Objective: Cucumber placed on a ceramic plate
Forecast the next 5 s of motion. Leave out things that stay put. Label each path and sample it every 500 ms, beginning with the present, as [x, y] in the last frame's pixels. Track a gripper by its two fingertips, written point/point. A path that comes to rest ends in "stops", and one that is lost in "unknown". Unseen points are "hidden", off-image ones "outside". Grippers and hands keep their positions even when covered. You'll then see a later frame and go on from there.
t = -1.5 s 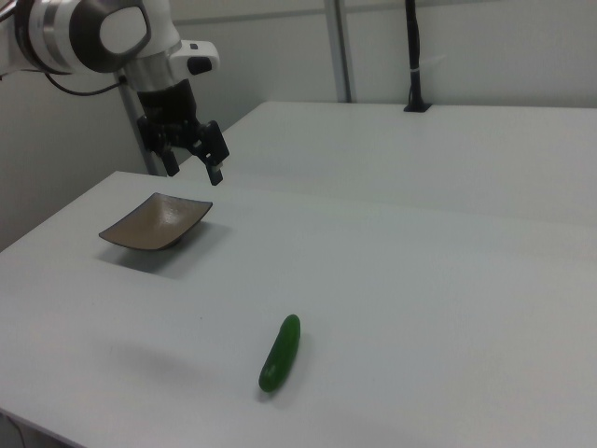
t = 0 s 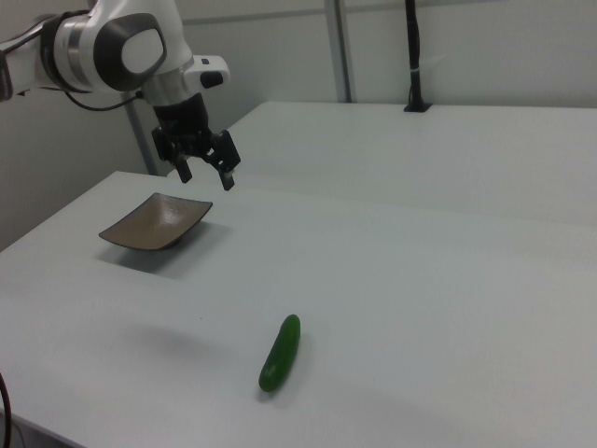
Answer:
green cucumber: [281, 354] [281, 354] [281, 354] [281, 354] [281, 354] [281, 354] [281, 354] [278, 354] [266, 333] [235, 271] [205, 210]
gripper: [229, 188]/[190, 181] [233, 194]/[194, 186] [270, 226]/[225, 220] [297, 281]/[249, 272] [319, 331]/[271, 320] [320, 353]/[274, 342] [314, 361]/[268, 353] [296, 361]/[269, 355] [289, 356]/[269, 352] [271, 292]/[250, 288] [225, 215]/[202, 214]

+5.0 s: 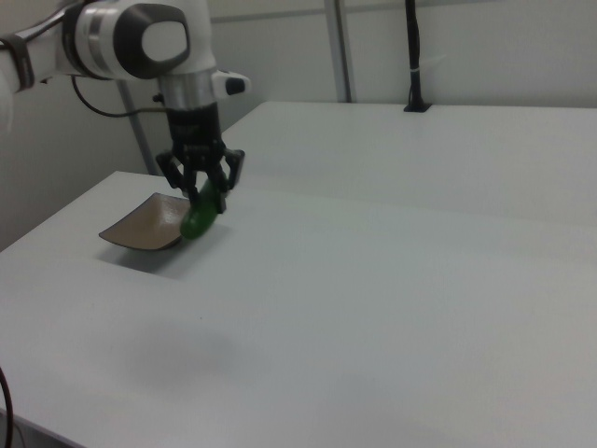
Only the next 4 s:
green cucumber: [203, 206] [184, 195] [165, 183] [155, 189] [152, 206] [157, 215] [163, 221] stops
gripper: [223, 213]/[201, 212] [188, 185]/[169, 184] [173, 171]/[158, 168] [163, 196]/[148, 192] [159, 213]/[145, 208] [165, 217]/[146, 211] [168, 201]/[136, 191] [161, 184]/[128, 177] [171, 174]/[139, 164]

